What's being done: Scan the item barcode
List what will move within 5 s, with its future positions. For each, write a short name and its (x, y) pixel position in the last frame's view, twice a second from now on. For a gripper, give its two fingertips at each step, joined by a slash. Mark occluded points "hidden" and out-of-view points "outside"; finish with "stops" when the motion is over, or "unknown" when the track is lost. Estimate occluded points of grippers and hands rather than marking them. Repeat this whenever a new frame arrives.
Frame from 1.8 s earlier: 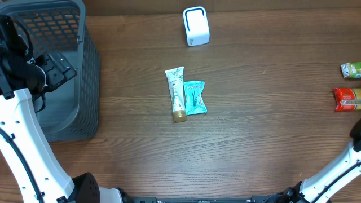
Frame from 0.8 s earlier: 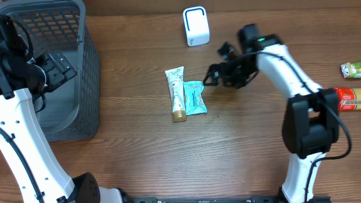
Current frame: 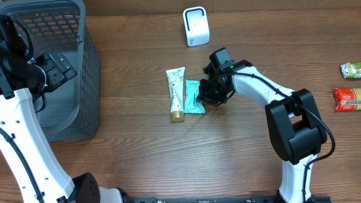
teal wipes packet: (195, 97) (200, 94) (204, 91) (207, 87) (211, 85) (215, 82) (215, 80) (204, 85) (199, 101) stops
robot's right gripper: (199, 102)/(200, 102) (226, 99)/(229, 100) (234, 97)/(245, 99) (201, 93)/(215, 91) (206, 96)/(219, 95) (221, 95)/(229, 95) (211, 87)/(215, 87) (203, 83)/(205, 85) (221, 90)/(232, 99) (216, 89)/(233, 95) (195, 101)/(213, 102)

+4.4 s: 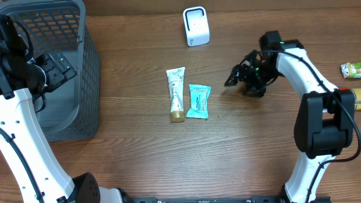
teal wipes packet: (199, 101) (199, 101) (199, 101) (198, 84) (197, 54) (196, 24) (198, 13) (202, 13) (202, 14) (199, 17) (229, 22)
robot's right gripper: (225, 87)/(241, 95) (196, 98)/(213, 100) (190, 103)/(208, 102) (197, 101)/(207, 101) (195, 53)/(203, 53) (188, 15)/(197, 16) (196, 19)/(204, 22) (198, 10)/(206, 13) (199, 4)/(208, 6) (194, 18)/(203, 19) (205, 8)/(212, 9)

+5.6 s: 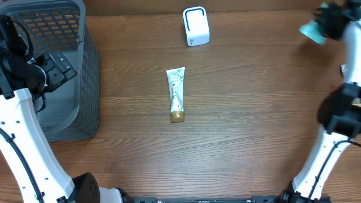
teal wipes packet: (318, 25) (340, 60) stops
white tube with gold cap: (177, 94) (177, 94) (177, 94) (177, 94) (178, 94) (179, 93) (183, 77) (195, 24) (201, 12) (206, 17) (252, 18)
robot's right gripper: (322, 19)/(329, 27) outside (300, 35)/(312, 51) (197, 76)/(215, 75) (167, 100)/(185, 95) (177, 99)/(185, 98) (180, 89)/(181, 89) (199, 21)/(200, 21) (198, 13)/(199, 13) (198, 21)/(199, 21) (273, 6)/(274, 6)

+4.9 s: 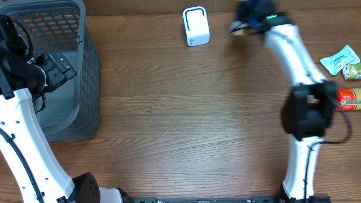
white tube with gold cap: (241, 12) (292, 41) (343, 70) (354, 85) (353, 84) stops
robot's right gripper: (244, 9)/(245, 9) outside outside outside outside (330, 47)/(354, 76) (285, 104)/(319, 120) (276, 121)/(308, 136) (278, 120)/(310, 134) (273, 122)/(304, 126) (258, 121)/(287, 113)

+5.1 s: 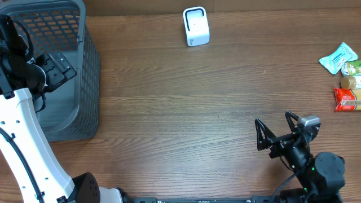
robot's right gripper: (256, 120)/(284, 111) (260, 118)/(288, 109) (267, 114)/(296, 108) (266, 116)/(294, 112) (277, 113)/(306, 113) (278, 113)/(309, 113) (281, 112)/(311, 114) stops

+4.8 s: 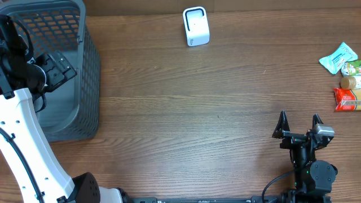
robot's left gripper: (40, 94)/(70, 71) (38, 96)/(70, 73) (76, 112)/(109, 103) (98, 127)/(130, 127) (101, 114)/(133, 117) (112, 116)/(141, 119) (108, 119)/(137, 120) (104, 120)/(133, 120) stops

